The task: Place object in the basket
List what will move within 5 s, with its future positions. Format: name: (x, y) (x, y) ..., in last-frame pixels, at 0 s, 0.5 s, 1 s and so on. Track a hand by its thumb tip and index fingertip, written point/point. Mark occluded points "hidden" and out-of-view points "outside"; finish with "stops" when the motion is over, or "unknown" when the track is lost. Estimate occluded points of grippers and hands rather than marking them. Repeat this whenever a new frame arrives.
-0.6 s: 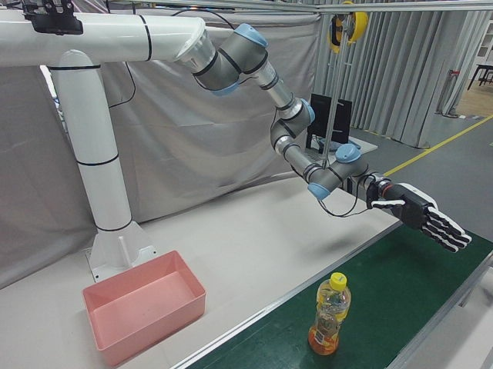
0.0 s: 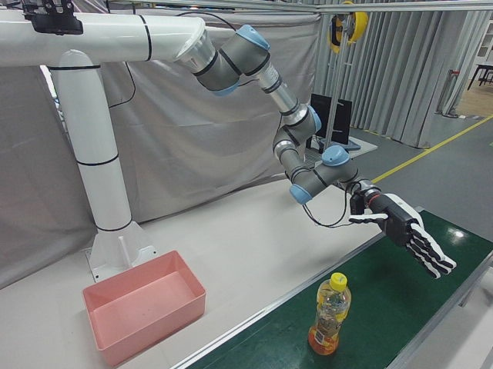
plastic drink bottle with yellow cap: (330, 315) (330, 315) (330, 315) (330, 315) (328, 313) (326, 310) (324, 307) (297, 298) (257, 285) (212, 275) (159, 272)
five-fingered robot hand: (350, 219)/(454, 265) (333, 239)/(438, 294) (316, 259)/(421, 323) (310, 272)/(414, 339) (304, 280)/(392, 337) (297, 288)/(362, 328) (290, 296)/(331, 320) (266, 291)/(293, 311) (233, 279)/(250, 302) (195, 268)/(203, 295) (149, 259)/(145, 291)

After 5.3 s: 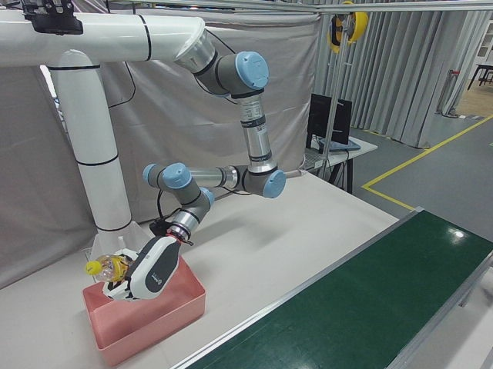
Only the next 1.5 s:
plastic drink bottle with yellow cap: (122, 269) (132, 296) (156, 298) (173, 294)
five-fingered robot hand: (116, 254)/(106, 288) (115, 249)/(106, 300) (118, 243)/(116, 316) (121, 240)/(123, 325)

